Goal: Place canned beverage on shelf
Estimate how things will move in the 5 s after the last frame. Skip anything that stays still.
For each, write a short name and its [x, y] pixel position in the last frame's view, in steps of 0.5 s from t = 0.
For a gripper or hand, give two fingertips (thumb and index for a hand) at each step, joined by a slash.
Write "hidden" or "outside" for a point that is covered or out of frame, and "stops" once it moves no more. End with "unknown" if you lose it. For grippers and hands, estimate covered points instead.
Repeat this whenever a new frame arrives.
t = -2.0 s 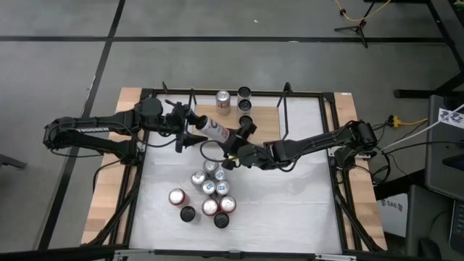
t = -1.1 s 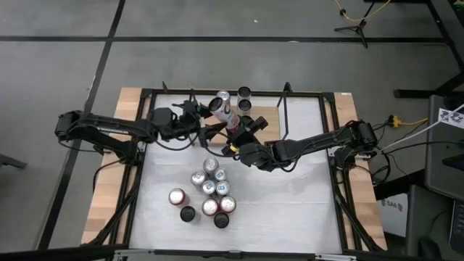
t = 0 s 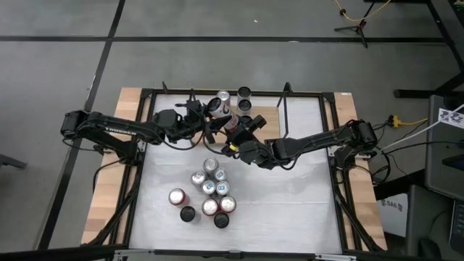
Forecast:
slim silver can with black top: [224, 115] [225, 117] [227, 119] [226, 126] [227, 142] [225, 151] [223, 156] stops
robot's left gripper: [227, 108]/[231, 116] [227, 108]/[231, 117] [228, 109]/[232, 118] [232, 118]/[233, 128] [234, 135]/[231, 147] [232, 143]/[230, 155] [230, 153]/[225, 165] stops
robot's right gripper: [225, 127]/[235, 117] [223, 130]/[235, 117] [227, 134]/[240, 119] [254, 140]/[262, 122] [250, 155]/[252, 135] [242, 155]/[245, 135] [240, 159]/[240, 138] [231, 154]/[229, 132] [227, 155]/[223, 133] [224, 159]/[219, 137] [221, 165]/[214, 144]

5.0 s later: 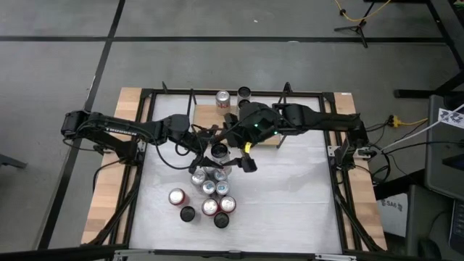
slim silver can with black top: [221, 159] [220, 159] [220, 160] [220, 160] [220, 161] [218, 164] [217, 166] [215, 169] [213, 171] stops
robot's left gripper: [230, 154]/[224, 166] [229, 155]/[224, 166] [229, 155]/[224, 166] [229, 155]/[223, 167] [228, 156]/[223, 167] [227, 160]/[221, 170] [225, 163]/[220, 172] [222, 167]/[216, 176] stops
robot's right gripper: [221, 165]/[214, 144] [218, 168]/[212, 147] [217, 164]/[211, 143] [219, 166]/[213, 146] [220, 168]/[213, 149] [222, 170]/[213, 151] [221, 173]/[212, 154] [222, 174]/[212, 156] [219, 172]/[210, 153] stops

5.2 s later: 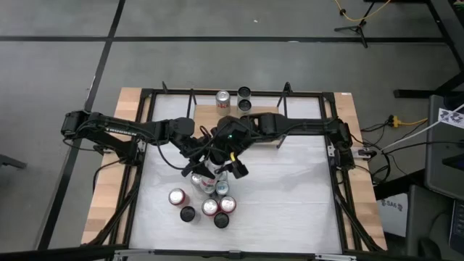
slim silver can with black top: [212, 171] [212, 171] [212, 171] [213, 170] [216, 168] [220, 166] [225, 164] [232, 158] [244, 149] [257, 138] [269, 126]
robot's left gripper: [221, 167]/[216, 176] [222, 166]/[217, 175] [223, 164]/[217, 175] [223, 165]/[216, 176] [223, 165]/[216, 176] [223, 165]/[216, 176] [223, 164]/[216, 176] [227, 156]/[222, 169] stops
robot's right gripper: [217, 171]/[210, 158] [217, 171]/[211, 158] [217, 171]/[210, 157] [217, 170]/[211, 156] [220, 169]/[213, 155] [224, 169]/[217, 155] [229, 163]/[222, 149] [236, 159]/[230, 145] [246, 152]/[240, 137] [262, 140]/[257, 123] [280, 124]/[277, 108]

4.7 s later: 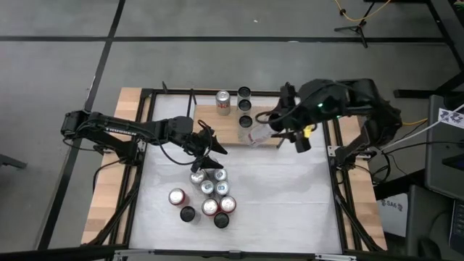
slim silver can with black top: [264, 133] [273, 119] [271, 105] [267, 101] [263, 101] stops
robot's right gripper: [271, 133]/[267, 116] [280, 121]/[277, 105] [273, 106]/[272, 93] [269, 101]/[269, 90] [263, 101]/[262, 90] stops

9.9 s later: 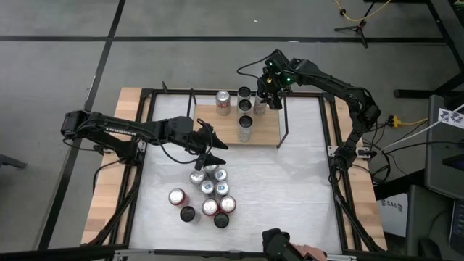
human hand: [291, 244]/[302, 246] [291, 244]/[302, 246] [291, 243]/[302, 246] [291, 243]/[302, 246] [297, 246]/[303, 244] [300, 249]/[307, 249] outside outside outside outside outside
robot's right gripper: [261, 102]/[259, 90] [261, 102]/[259, 90] [261, 102]/[259, 89] [260, 103]/[258, 90] [260, 101]/[258, 84] [265, 94]/[264, 77] [261, 110]/[258, 91] [256, 149]/[246, 129] [268, 167]/[257, 147] [276, 169]/[265, 148] [264, 166]/[254, 144]

